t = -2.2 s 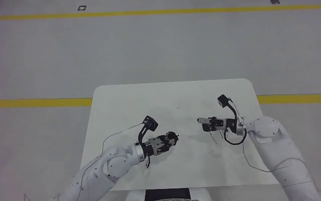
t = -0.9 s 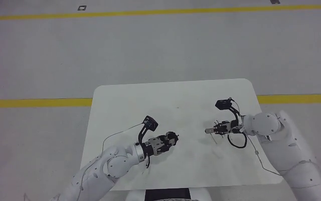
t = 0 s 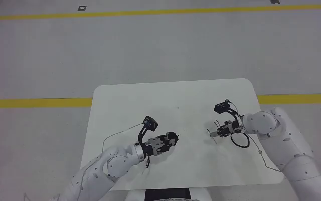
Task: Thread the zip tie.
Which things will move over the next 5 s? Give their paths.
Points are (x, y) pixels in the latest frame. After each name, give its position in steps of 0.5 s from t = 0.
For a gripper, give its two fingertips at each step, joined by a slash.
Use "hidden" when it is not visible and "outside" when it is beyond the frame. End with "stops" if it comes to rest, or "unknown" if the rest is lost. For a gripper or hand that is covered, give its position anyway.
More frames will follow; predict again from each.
right gripper: (210, 135)/(219, 133) (208, 139)/(217, 135) (206, 139)/(216, 134) (207, 137)/(216, 133) (210, 135)/(217, 132) (214, 133)/(218, 131) (215, 132)/(218, 131) stops

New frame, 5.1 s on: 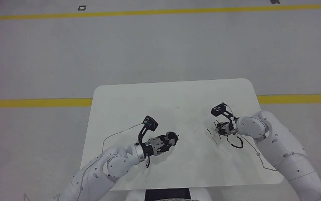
black zip tie: (218, 131) (218, 131) (217, 127) (216, 123) (211, 117) (204, 114) (197, 115) (193, 117) (188, 121) (186, 124) (183, 124)
right gripper: (216, 131)/(218, 129) (217, 131)/(218, 129) (217, 127)/(218, 125) (215, 122)/(216, 121) (210, 117)/(212, 116) (203, 114)/(205, 113) (196, 116)/(198, 114) (192, 118)/(193, 117) (187, 122)/(188, 121) (184, 125)/(186, 123) (182, 125)/(183, 123)

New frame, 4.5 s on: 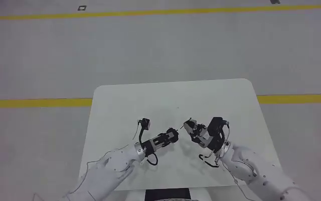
black zip tie: (186, 124) (183, 124) (181, 125) (179, 127) (179, 128) (178, 129) (179, 128) (182, 126) (180, 125) (179, 122) (178, 120)
right gripper: (184, 125)/(186, 123) (182, 125)/(183, 123) (181, 126)/(182, 124) (180, 127)/(181, 125) (180, 127)/(181, 125) (178, 129)/(180, 127) (178, 130)/(182, 125) (180, 132)/(192, 120) (194, 133)/(214, 115) (192, 137)/(213, 116) (189, 142)/(209, 120)

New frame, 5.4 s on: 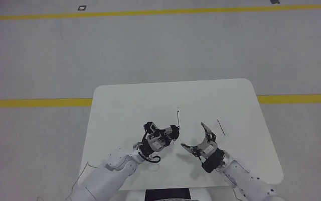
black zip tie: (179, 120) (179, 120) (179, 120) (179, 120) (178, 120) (176, 121) (177, 120) (178, 120) (178, 123) (178, 126) (179, 129)
right gripper: (181, 144)/(202, 122) (177, 141)/(198, 120) (177, 138)/(191, 121) (178, 135)/(185, 122) (178, 132)/(180, 124) (178, 130)/(179, 125) (178, 132)/(179, 124) (179, 133)/(180, 125) (179, 132)/(180, 126) (179, 131)/(179, 128) (179, 132)/(179, 130)

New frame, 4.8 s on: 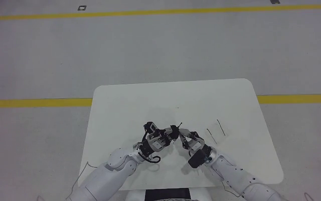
black zip tie: (178, 128) (181, 131) (182, 132) (182, 132) (182, 132) (184, 133) (188, 142) (192, 150) (196, 155) (198, 157) (198, 157)
black zip tie: (176, 135) (176, 135) (176, 135) (176, 135) (176, 135) (177, 135) (178, 142) (181, 149) (184, 153) (186, 155) (186, 155)
left gripper: (178, 130)/(177, 128) (178, 130)/(177, 128) (178, 130)/(177, 128) (178, 130)/(177, 128) (178, 130)/(177, 128) (179, 130)/(177, 128) (181, 138)/(180, 136) (185, 145)/(183, 143) (188, 148)/(187, 146) (191, 151)/(189, 149) (191, 151)/(189, 149)
right gripper: (179, 132)/(179, 129) (179, 134)/(180, 132) (184, 130)/(190, 124) (202, 129)/(219, 115) (220, 124)/(238, 110) (227, 121)/(242, 109) (227, 120)/(242, 109) (229, 118)/(242, 108) (232, 116)/(244, 107) (234, 111)/(242, 106) (236, 105)/(238, 105)

